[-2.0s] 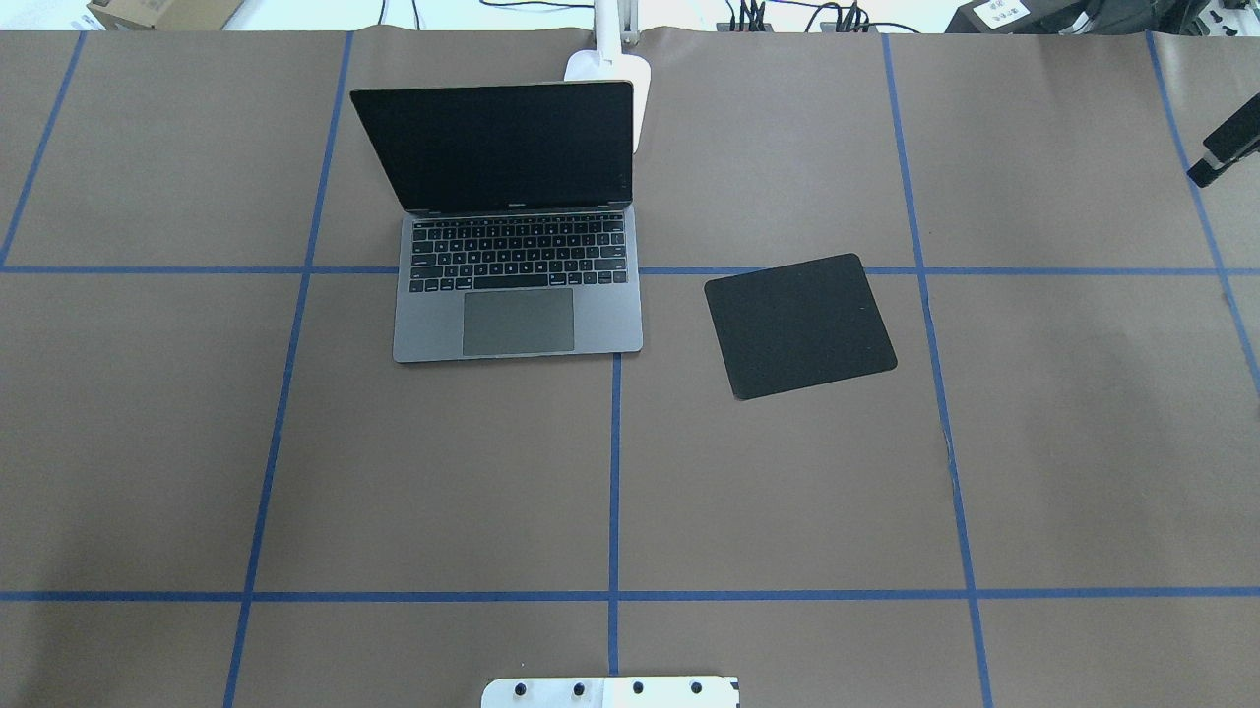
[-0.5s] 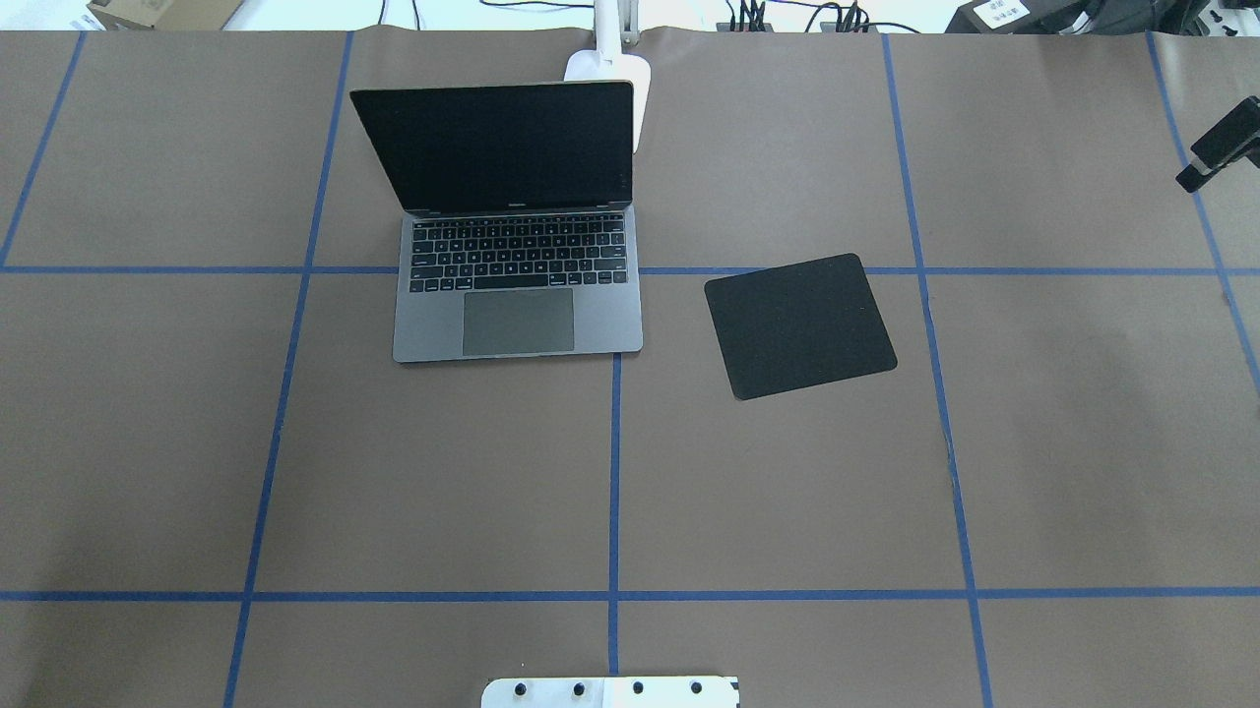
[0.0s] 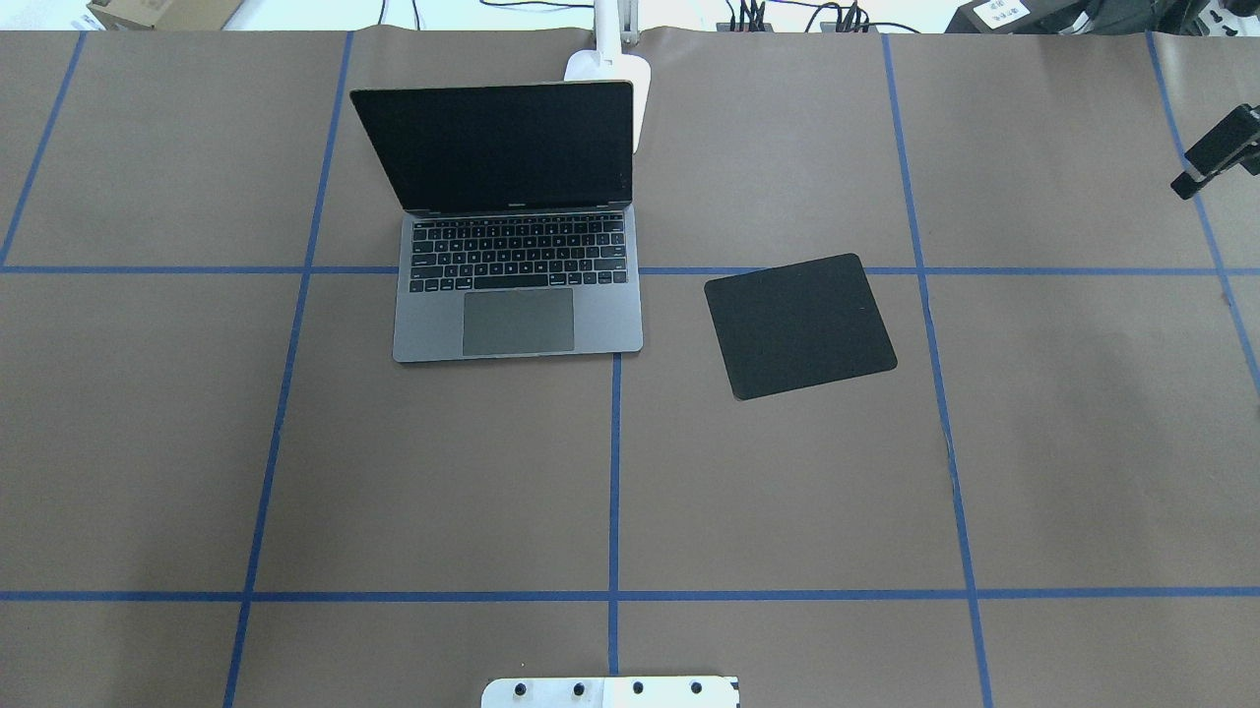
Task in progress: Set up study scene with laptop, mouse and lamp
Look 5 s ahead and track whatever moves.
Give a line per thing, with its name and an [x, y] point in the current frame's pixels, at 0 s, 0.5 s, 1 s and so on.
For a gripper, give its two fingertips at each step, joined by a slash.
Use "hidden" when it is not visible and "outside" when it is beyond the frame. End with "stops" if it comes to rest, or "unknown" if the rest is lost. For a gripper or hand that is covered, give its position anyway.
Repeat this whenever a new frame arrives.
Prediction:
white computer mouse: hidden hidden hidden hidden [455, 579] [592, 484] [704, 405] [774, 360] [805, 347] [803, 342] [795, 335]
robot's left gripper: outside outside outside [258, 703]/[301, 679] [436, 585]/[481, 564] [565, 488]/[614, 475] [685, 395]/[733, 386] [757, 353]/[806, 349] [774, 345]/[820, 343] [774, 339]/[820, 335] [772, 332]/[819, 327]
robot's right gripper: [1180, 192]/[1245, 170] [1171, 201]/[1235, 179] [1158, 208]/[1221, 186] [1152, 211]/[1215, 189] [1145, 212]/[1207, 190] [1139, 214]/[1197, 191] stops

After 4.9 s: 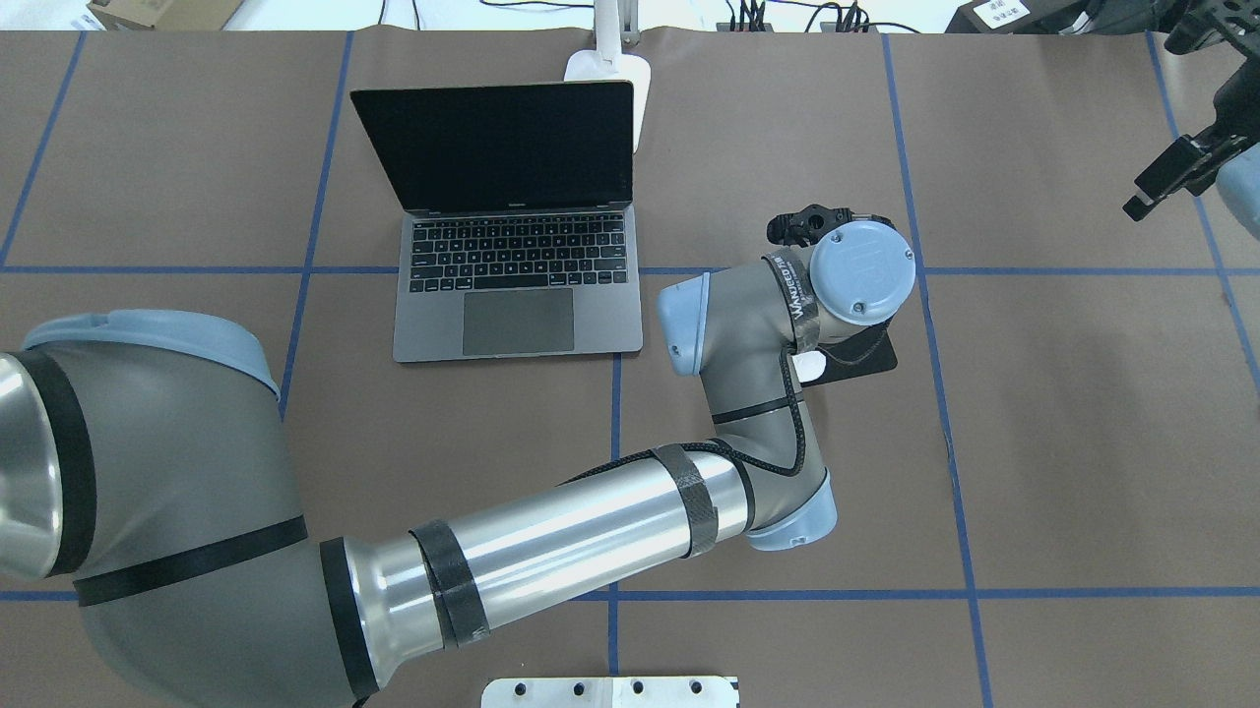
white computer mouse: [797, 336] [790, 331] [785, 318] stops
robot's left gripper: [772, 334]/[819, 330] [769, 323]/[817, 319] [763, 321]/[819, 316] [771, 312]/[831, 306] [779, 288]/[842, 280] [650, 292]/[716, 289] [392, 287]/[457, 296] [61, 259]/[123, 281] outside outside outside
robot's right gripper: [1132, 214]/[1189, 191] [1132, 214]/[1189, 191] [1132, 214]/[1189, 191] [1132, 213]/[1188, 190] [1131, 212]/[1188, 189] [1127, 206]/[1186, 185] [1129, 202]/[1189, 183] [1131, 190]/[1197, 172] [1142, 194]/[1212, 176] [1167, 199]/[1242, 184] [1190, 202]/outside

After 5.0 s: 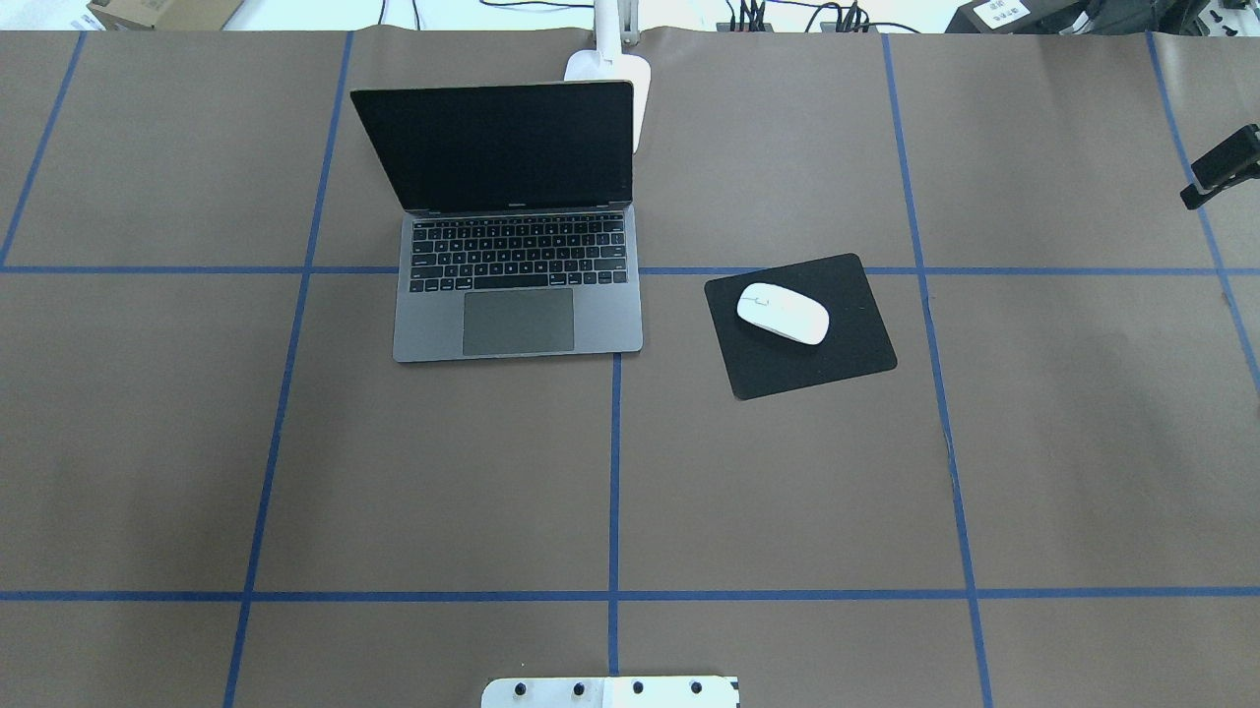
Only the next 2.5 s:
robot's right gripper: [1190, 202]/outside [1196, 201]/outside [1204, 214]/outside [1233, 243]/outside outside outside

